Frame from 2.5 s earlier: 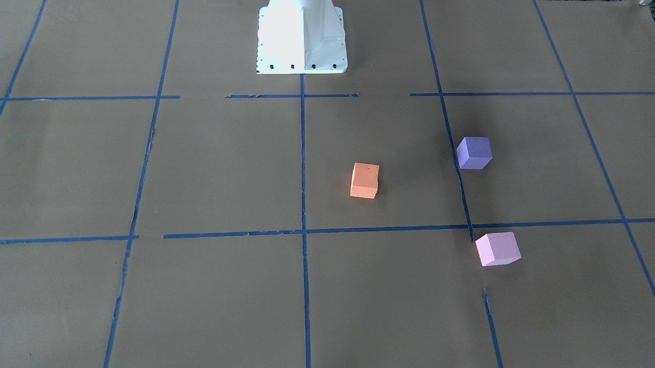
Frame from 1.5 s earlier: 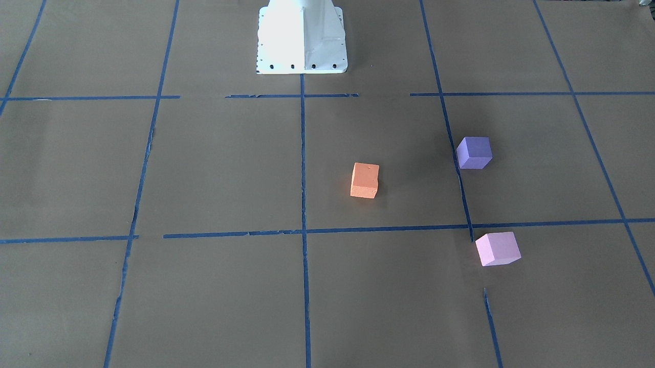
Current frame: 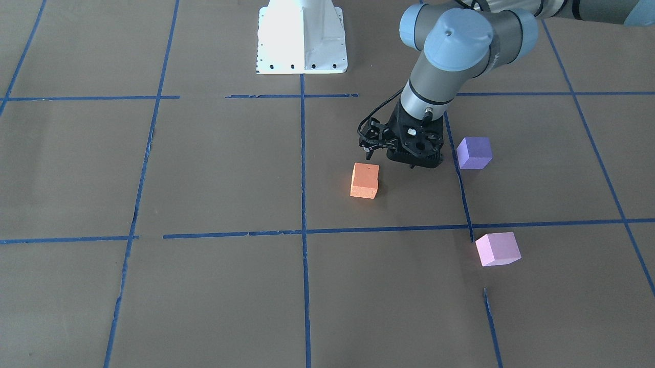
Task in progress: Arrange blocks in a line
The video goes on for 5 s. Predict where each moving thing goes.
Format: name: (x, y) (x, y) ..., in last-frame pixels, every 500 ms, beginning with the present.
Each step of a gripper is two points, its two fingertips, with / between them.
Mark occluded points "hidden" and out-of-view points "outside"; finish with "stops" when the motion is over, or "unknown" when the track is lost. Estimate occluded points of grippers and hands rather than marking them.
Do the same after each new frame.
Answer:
orange block: (364, 180) (364, 180) (364, 180) (364, 180) (364, 180) (369, 178) (375, 176) (395, 176) (439, 181) (475, 186) (478, 189)
robot's left gripper: (403, 166)/(363, 158) (392, 178)/(353, 173) (384, 184)/(347, 179) (379, 182)/(343, 177) (376, 185)/(341, 180) (372, 187)/(346, 184) (380, 180)/(358, 177) (432, 181)/(410, 179) (473, 186)/(452, 185) (483, 190)/(463, 189) (485, 194)/(465, 194)

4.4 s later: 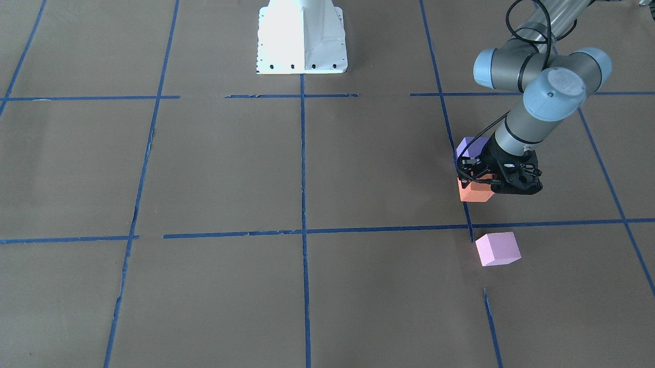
orange block: (475, 185) (478, 188) (480, 192) (484, 194) stops
robot's left gripper: (482, 190)/(462, 189) (485, 194)/(465, 193) (488, 196)/(468, 196) (493, 199)/(473, 199) (502, 201)/(474, 200) (513, 203)/(476, 201) (550, 199)/(507, 194) (640, 193)/(590, 188) outside outside outside

